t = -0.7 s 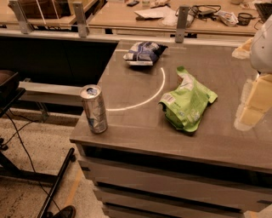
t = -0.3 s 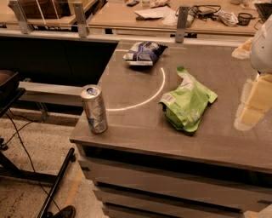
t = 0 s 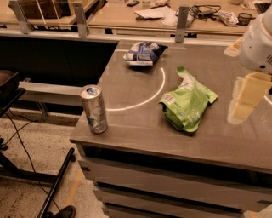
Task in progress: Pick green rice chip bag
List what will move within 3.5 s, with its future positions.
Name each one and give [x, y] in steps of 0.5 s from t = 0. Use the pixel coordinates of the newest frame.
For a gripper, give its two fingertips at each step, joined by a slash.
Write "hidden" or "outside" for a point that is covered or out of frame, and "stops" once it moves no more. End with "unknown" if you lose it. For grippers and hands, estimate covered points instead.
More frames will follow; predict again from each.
green rice chip bag: [187, 101] [187, 101] [187, 101] [185, 102] [183, 103] [182, 101] [182, 97] [188, 90]
robot gripper: [226, 52]/[233, 122] [201, 60]/[217, 121] [185, 69]/[204, 124] [177, 77]/[194, 126] [176, 81]/[190, 125] [176, 82]/[188, 123] [177, 80]/[188, 116] [188, 73]/[197, 109]

